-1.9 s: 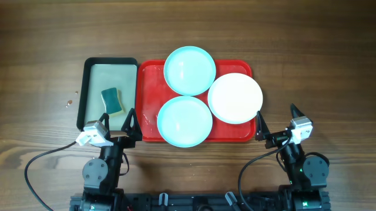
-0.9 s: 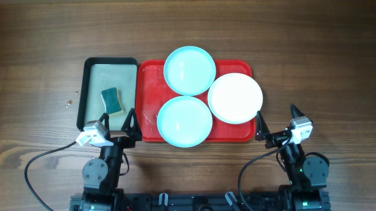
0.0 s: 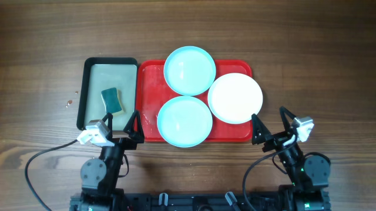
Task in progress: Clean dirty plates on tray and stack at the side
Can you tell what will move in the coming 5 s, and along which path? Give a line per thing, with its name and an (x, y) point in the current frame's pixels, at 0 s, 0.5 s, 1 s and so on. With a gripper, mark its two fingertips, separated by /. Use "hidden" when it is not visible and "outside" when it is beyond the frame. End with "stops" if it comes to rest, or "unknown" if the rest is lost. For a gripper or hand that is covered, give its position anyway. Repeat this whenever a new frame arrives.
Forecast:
green and yellow sponge: (112, 102) (112, 102) (112, 102) (112, 102) (112, 102) (112, 102) (112, 102) (112, 102) (112, 102) (113, 97) (114, 90)
robot's left gripper: (109, 114)/(135, 109) (93, 93)/(127, 82) (99, 100)/(119, 90) (103, 99)/(123, 91) (105, 97)/(125, 89) (104, 100)/(126, 92) (104, 103)/(114, 99) (110, 108)/(113, 107) (110, 108)/(111, 108) (109, 90)/(109, 90) (112, 93)/(112, 93)
robot's right gripper: (254, 114)/(280, 107) (258, 82)/(288, 77) (235, 91)/(248, 94) (207, 121)/(215, 121) (210, 119)/(216, 120) (210, 117)/(210, 117) (209, 116)/(209, 116) stops

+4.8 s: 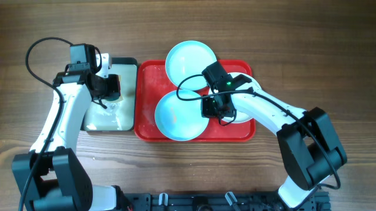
light blue plate: (182, 115) (182, 115) (182, 115) (182, 115) (182, 115) (182, 115) (182, 115) (177, 112) (173, 109) stops
green and yellow sponge: (113, 88) (114, 91) (115, 93) (115, 94) (117, 95) (117, 96) (117, 95) (119, 91) (129, 90) (160, 100) (162, 107)
robot's left gripper: (112, 92)/(112, 92) (113, 94)/(113, 94) (115, 99)/(115, 99) (115, 97)/(115, 97) (116, 100)/(116, 100) (116, 100)/(116, 100) (116, 100)/(116, 100) (110, 89)/(110, 89) (130, 92)/(130, 92) (160, 102)/(160, 102) (159, 111)/(160, 111)
robot's right gripper: (208, 114)/(208, 114) (208, 114)/(208, 114) (208, 114)/(208, 114) (208, 113)/(208, 113) (208, 113)/(208, 113) (208, 113)/(208, 113) (208, 113)/(208, 113) (208, 113)/(208, 113) (200, 108)/(200, 108) (198, 109)/(198, 109) (199, 111)/(199, 111)

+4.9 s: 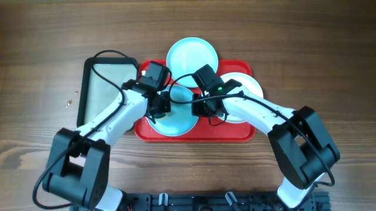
green and yellow sponge: (161, 107) (166, 110) (166, 109) (169, 109) (174, 109) (169, 108) (166, 111) (164, 113) (160, 110) (170, 108) (178, 106)
robot's left gripper: (159, 109)/(159, 109) (164, 113)/(164, 113) (164, 113)/(164, 113) (167, 113)/(167, 113) (179, 116)/(179, 116) (169, 109)/(169, 109) (167, 113)/(168, 113) (164, 117)/(164, 117) (157, 110)/(157, 110) (166, 112)/(166, 112) (176, 99)/(176, 99)

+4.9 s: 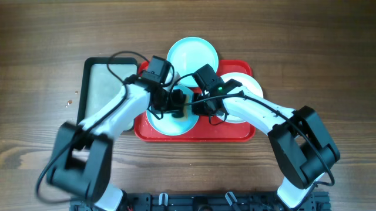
green and yellow sponge: (179, 106) (174, 107) (170, 109) (174, 105) (170, 101) (169, 106) (176, 108) (150, 102) (101, 104) (103, 106) (104, 109)
robot's left gripper: (180, 108)/(180, 108) (161, 108)/(161, 108) (163, 113)/(163, 113) (177, 113)/(177, 113) (166, 99)/(166, 99) (163, 114)/(164, 114) (179, 115)/(179, 115) (151, 99)/(151, 99) (98, 106)/(98, 106) (96, 108)/(96, 108) (101, 113)/(101, 113)

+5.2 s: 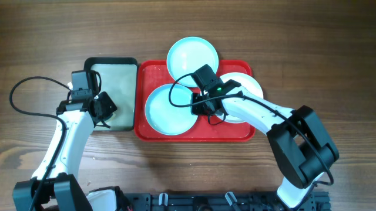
light blue plate: (172, 109) (171, 109) (172, 108) (156, 74) (133, 63) (112, 55) (104, 52) (95, 49) stops
robot's right gripper: (197, 109)/(198, 109) (196, 110)/(197, 110) (198, 107)/(198, 107) (185, 72)/(185, 72) (154, 49)/(154, 49) (140, 45)/(140, 45) (119, 36)/(119, 35) (110, 34)/(110, 34) stops

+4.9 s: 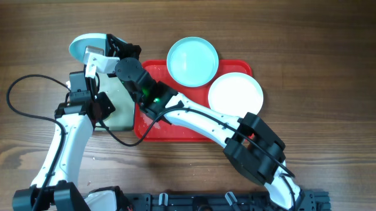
light blue plate: (96, 51) (94, 49) (86, 52) (130, 46) (174, 40) (218, 34) (281, 52) (277, 69) stops
mint green plate: (193, 62) (193, 62) (193, 62) (193, 62) (193, 62) (193, 62) (193, 62) (193, 62) (193, 62) (189, 68) (183, 77)
robot's right gripper: (109, 36)/(109, 36) (106, 33)/(106, 33) (108, 37)/(109, 37) (110, 42)/(110, 41) (161, 20)/(161, 20) (251, 29)/(251, 29) (310, 57)/(311, 57) (302, 79)/(304, 80) (262, 58)/(276, 60) (217, 61)/(230, 58) (215, 63)/(217, 62)

